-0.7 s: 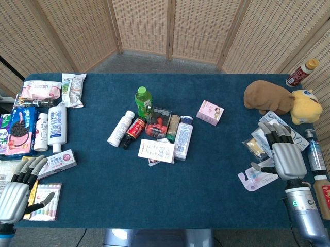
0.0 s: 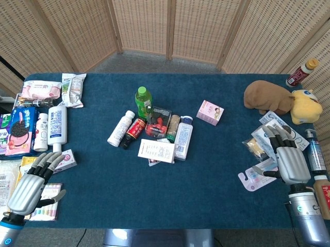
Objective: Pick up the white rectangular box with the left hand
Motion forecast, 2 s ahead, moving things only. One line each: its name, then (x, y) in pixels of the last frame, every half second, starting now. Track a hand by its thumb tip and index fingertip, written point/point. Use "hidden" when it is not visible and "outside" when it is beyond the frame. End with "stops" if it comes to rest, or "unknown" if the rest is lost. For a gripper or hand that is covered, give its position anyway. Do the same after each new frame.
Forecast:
left robot hand: (65, 191)/(64, 156) (86, 182)/(90, 148) (121, 175)/(130, 143) (147, 170)/(159, 140) (154, 163)/(161, 139)
right robot hand: (253, 167)/(263, 127) (255, 168)/(266, 127) (261, 169)/(274, 129) (266, 171)/(280, 130) (266, 173)/(280, 132)

